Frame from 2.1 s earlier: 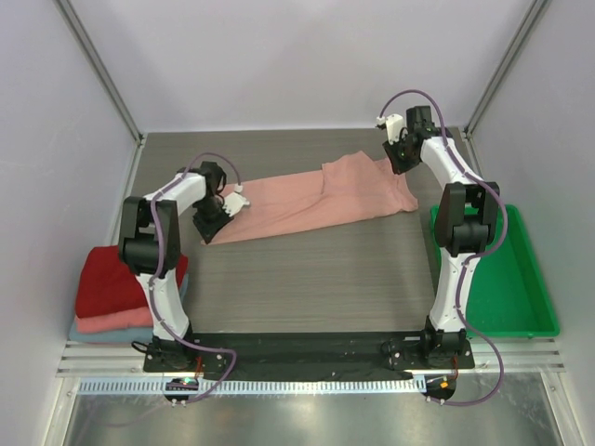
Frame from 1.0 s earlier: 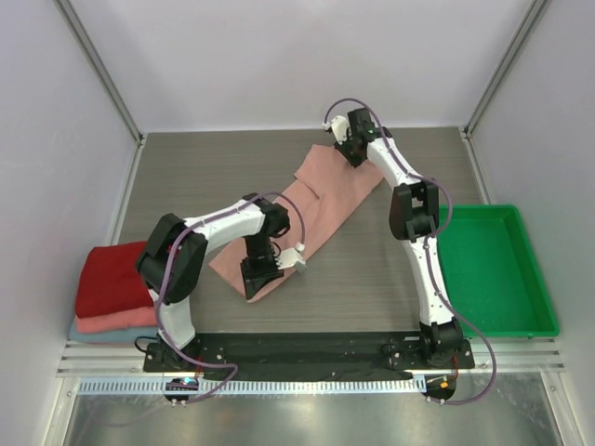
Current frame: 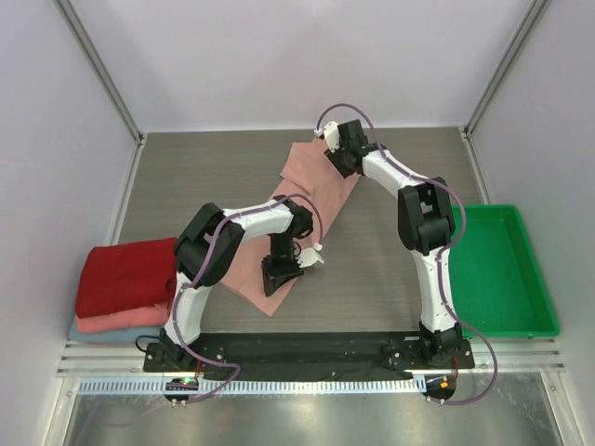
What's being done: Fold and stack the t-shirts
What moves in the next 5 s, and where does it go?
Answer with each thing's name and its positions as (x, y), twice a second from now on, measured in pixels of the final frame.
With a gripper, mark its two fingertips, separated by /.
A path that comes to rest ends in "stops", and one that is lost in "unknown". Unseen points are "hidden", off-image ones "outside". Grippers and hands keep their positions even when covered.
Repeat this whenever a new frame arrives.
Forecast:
salmon pink t-shirt: (289, 227) (291, 229) (299, 226) (303, 225) (303, 225) (303, 225) (303, 225) (303, 225) (302, 218) (299, 200) (297, 191)
robot's left gripper: (268, 293)/(270, 296) (292, 300)/(293, 303) (327, 293)/(328, 296) (328, 285)/(331, 293) (247, 211)/(273, 215) (251, 295)/(273, 287) (271, 307)/(289, 299) (277, 307)/(284, 304) (278, 299)/(278, 299) (270, 237)/(270, 237) (266, 211)/(267, 211)
robot's right gripper: (343, 171)/(350, 165) (330, 165)/(337, 159) (313, 160)/(324, 151) (312, 163)/(325, 152) (351, 160)/(371, 153) (350, 283)/(366, 291) (347, 299)/(364, 305) (346, 303)/(358, 308) (345, 294)/(345, 294) (343, 237)/(344, 237) (337, 216)/(337, 216)

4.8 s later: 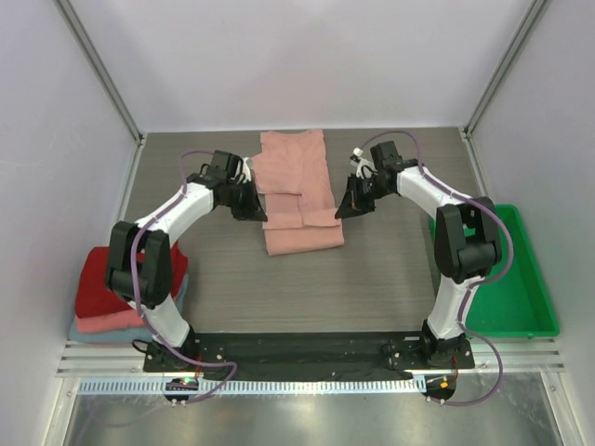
salmon pink t-shirt: (297, 192) (297, 188) (297, 187) (297, 187) (297, 186) (297, 185) (297, 183) (300, 188) (299, 183) (296, 173) (297, 168)
robot's left gripper: (266, 219)/(266, 219) (266, 199)/(266, 199) (243, 208)/(259, 204) (256, 249)/(272, 239) (265, 245)/(279, 234) (271, 244)/(278, 239) (274, 226)/(274, 226) (274, 220)/(274, 220) (265, 206)/(265, 206) (275, 145)/(275, 145) (254, 137)/(271, 133)
robot's right gripper: (338, 217)/(338, 217) (332, 199)/(332, 199) (346, 200)/(357, 203) (343, 229)/(351, 235) (338, 229)/(346, 236) (334, 233)/(337, 237) (335, 225)/(335, 225) (338, 226)/(338, 226) (335, 200)/(335, 200) (322, 154)/(322, 154) (318, 140)/(331, 140)

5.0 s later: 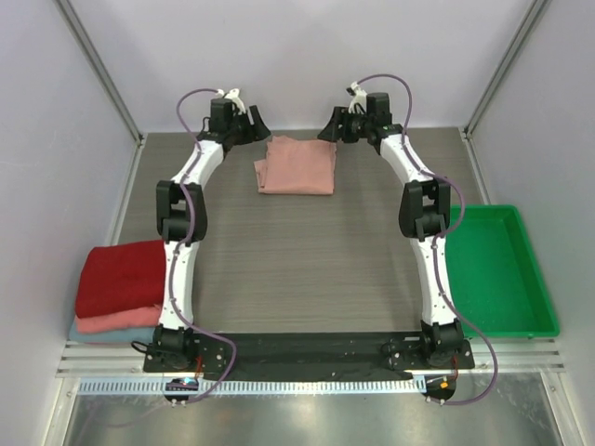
salmon pink t-shirt: (297, 167) (297, 167) (297, 167) (300, 168) (308, 173) (286, 220) (245, 256) (202, 259) (162, 239) (155, 249) (142, 253)
robot's left gripper: (253, 136)/(269, 132) (254, 168)/(268, 160) (256, 170)/(266, 160) (282, 169)/(287, 163) (290, 173)/(290, 173) (271, 225)/(271, 224) (226, 245)/(227, 245) (194, 246)/(195, 246) (155, 225)/(156, 226) (140, 231)/(141, 231) (113, 239)/(114, 239)
robot's right gripper: (317, 137)/(330, 137) (305, 143)/(316, 142) (305, 164)/(316, 165) (305, 165)/(316, 165) (321, 162)/(333, 161) (348, 162)/(361, 158) (348, 179)/(359, 174) (347, 180)/(357, 176) (344, 185)/(352, 182) (343, 185)/(350, 181) (343, 195)/(350, 191)

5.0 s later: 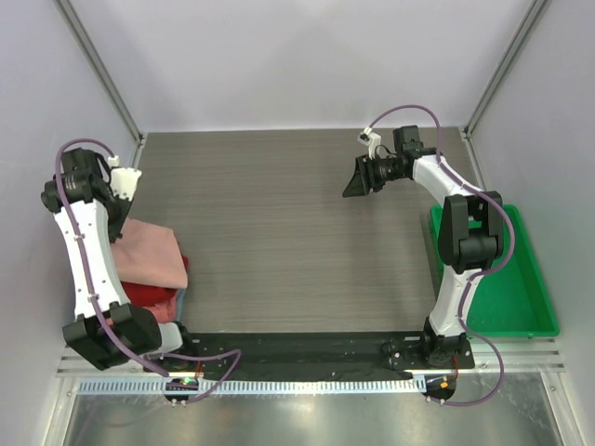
salmon pink t-shirt: (141, 253) (133, 258) (129, 258) (125, 260) (125, 262) (125, 262) (125, 262) (125, 262) (125, 262) (125, 264) (126, 270)
robot's left gripper: (113, 239)/(113, 239) (108, 247)/(109, 248) (103, 251)/(104, 252) (84, 243)/(102, 250) (113, 196)/(146, 203) (165, 215)/(196, 216) (169, 243)/(170, 243) (166, 273)/(166, 273) (162, 250)/(162, 250) (162, 279)/(162, 279) (163, 300)/(163, 300)
robot's right gripper: (343, 195)/(350, 191) (342, 193)/(349, 190) (342, 185)/(350, 183) (343, 184)/(350, 182) (348, 188)/(357, 185) (349, 200)/(371, 188) (349, 213)/(370, 202) (345, 215)/(364, 205) stops

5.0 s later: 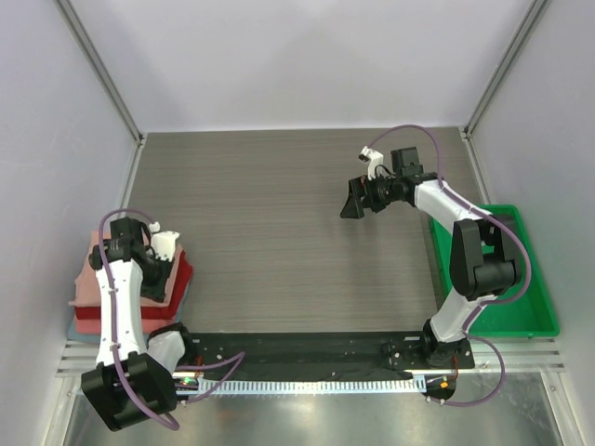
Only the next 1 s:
robot's left gripper: (163, 300)/(163, 300) (149, 237)/(161, 240) (173, 193)/(202, 192)
robot's right gripper: (341, 215)/(359, 206) (342, 211)/(360, 201) (355, 186)/(381, 179)

